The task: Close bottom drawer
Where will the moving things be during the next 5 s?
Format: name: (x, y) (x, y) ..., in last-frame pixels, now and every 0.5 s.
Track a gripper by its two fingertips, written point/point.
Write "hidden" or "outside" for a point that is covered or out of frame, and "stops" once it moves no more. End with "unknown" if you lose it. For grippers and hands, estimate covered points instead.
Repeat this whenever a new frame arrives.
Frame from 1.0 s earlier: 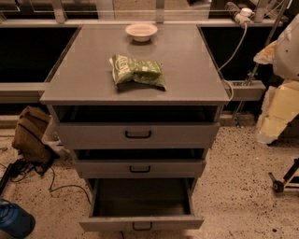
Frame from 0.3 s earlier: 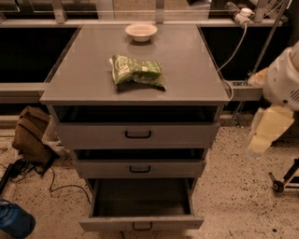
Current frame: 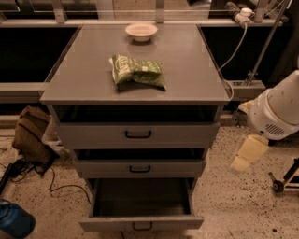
white robot gripper with yellow fingers: (234, 171)/(239, 107) (229, 177)/(236, 113) (215, 193)/(228, 129) (202, 205)/(216, 143) (190, 216)/(205, 156) (176, 227)/(193, 171) (168, 234)/(186, 182) (165, 237)/(185, 190) (166, 237)/(187, 196) (165, 237)/(185, 205) (163, 237)/(182, 211)

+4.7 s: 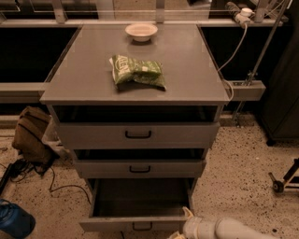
grey drawer with black handle: (142, 206) (142, 206) (142, 206) (142, 206) (142, 206) (142, 201) (142, 196) (142, 192) (142, 189) (142, 186) (142, 186)
white robot gripper with yellow fingers: (165, 237)/(184, 208) (163, 237)/(181, 213) (160, 237)/(178, 218) (158, 237)/(176, 222) (157, 237)/(174, 225) (156, 237)/(173, 219) (155, 237)/(172, 213) (155, 236)/(171, 206) (153, 228)/(168, 198) (152, 224)/(166, 194) (161, 229)/(178, 199)

